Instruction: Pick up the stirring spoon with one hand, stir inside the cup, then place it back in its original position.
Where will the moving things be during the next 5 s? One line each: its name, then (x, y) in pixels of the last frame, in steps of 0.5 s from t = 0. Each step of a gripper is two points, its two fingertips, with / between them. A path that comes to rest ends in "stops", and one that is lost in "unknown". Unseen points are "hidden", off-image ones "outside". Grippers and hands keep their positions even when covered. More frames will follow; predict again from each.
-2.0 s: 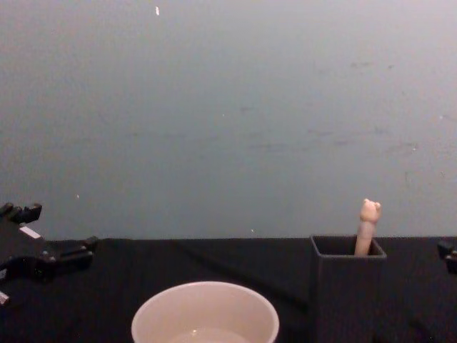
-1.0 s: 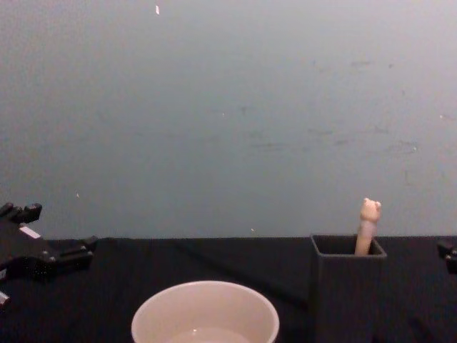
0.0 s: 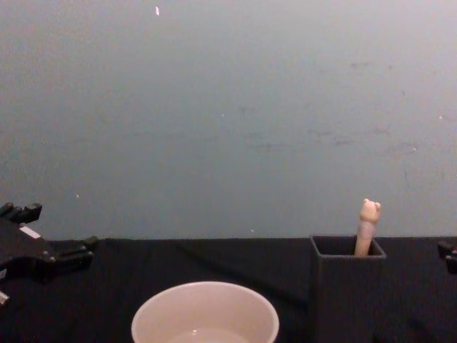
metal spoon with bear-shaped handle: (359, 267) (359, 267) (359, 267) (359, 267) (359, 267) (359, 267) (359, 267) (359, 267) (359, 267) (359, 264) (358, 205)
robot's right gripper: (447, 249)/outside (447, 249)/outside (445, 235)/outside (429, 238)/outside (370, 234)/(414, 217) (339, 224)/(385, 209) (333, 224)/(379, 209) (335, 224)/(375, 210) (347, 220)/(366, 213) (352, 214)/(362, 211) (357, 144)/(368, 142)

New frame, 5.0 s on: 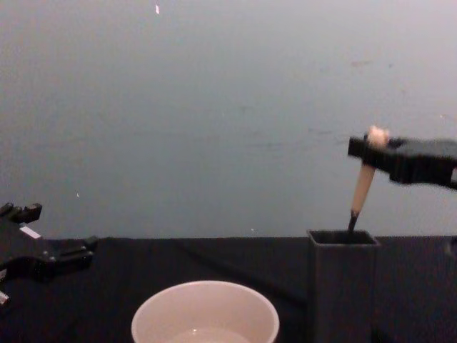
metal spoon with bear-shaped handle: (358, 205) (365, 120) (306, 124) (262, 192) (224, 250) (211, 267) (204, 277) (225, 281) (228, 293) (203, 296) (218, 288)
robot's right gripper: (357, 144)/(368, 142) (371, 55)/(382, 54) (309, 58)/(319, 56) (236, 128)/(245, 123) (214, 193)/(223, 184) (196, 212)/(206, 203) (189, 223)/(199, 213) (213, 225)/(222, 215) (218, 234)/(227, 222) (180, 232)/(191, 221) (194, 214)/(204, 205)

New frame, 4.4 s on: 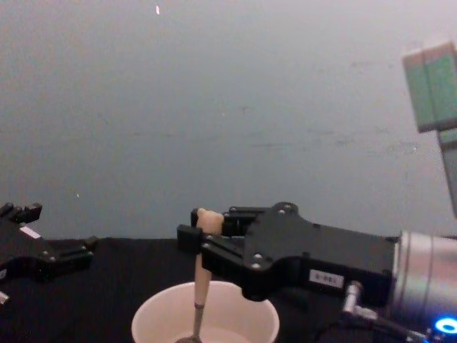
metal spoon with bear-shaped handle: (200, 297) (215, 289) (230, 281) (243, 277) (220, 300) (207, 287) (220, 275) (243, 284) (226, 306) (199, 288) (216, 283)
robot's right gripper: (186, 234)/(196, 223) (188, 217)/(199, 208) (208, 213)/(218, 204) (230, 221)/(240, 212) (210, 240)/(219, 230) (186, 227)/(197, 218) (207, 220)/(217, 212) (228, 228)/(238, 220) (211, 244)/(221, 235) (185, 228)/(196, 219) (200, 226)/(210, 217)

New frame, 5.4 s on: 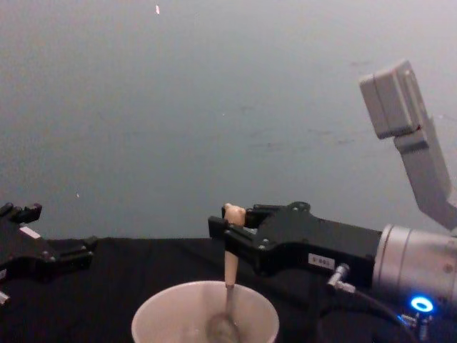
metal spoon with bear-shaped handle: (230, 281) (241, 295) (211, 292) (209, 281) (219, 273) (225, 247) (232, 202) (284, 161) (338, 143) (362, 167) (353, 208)
robot's right gripper: (217, 225)/(227, 217) (228, 238)/(237, 228) (193, 238)/(204, 229) (193, 220)/(204, 212) (207, 217)/(218, 210) (208, 209)/(219, 201) (219, 145)/(230, 138) (272, 90)/(282, 84) (347, 70)/(357, 65) (359, 105)/(369, 100) (345, 151)/(355, 147)

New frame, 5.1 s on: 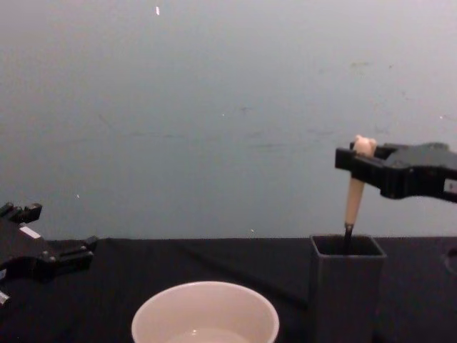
metal spoon with bear-shaped handle: (351, 216) (348, 245) (353, 257) (355, 266) (355, 267) stops
robot's right gripper: (343, 157)/(354, 153) (341, 188)/(351, 184) (346, 200)/(357, 197) (347, 212)/(358, 209) (347, 214)/(358, 210) (335, 216)/(365, 206) (326, 219)/(375, 203) (372, 126)/(426, 118) (388, 229)/(442, 212) (387, 248)/(440, 230) (386, 247)/(439, 229)

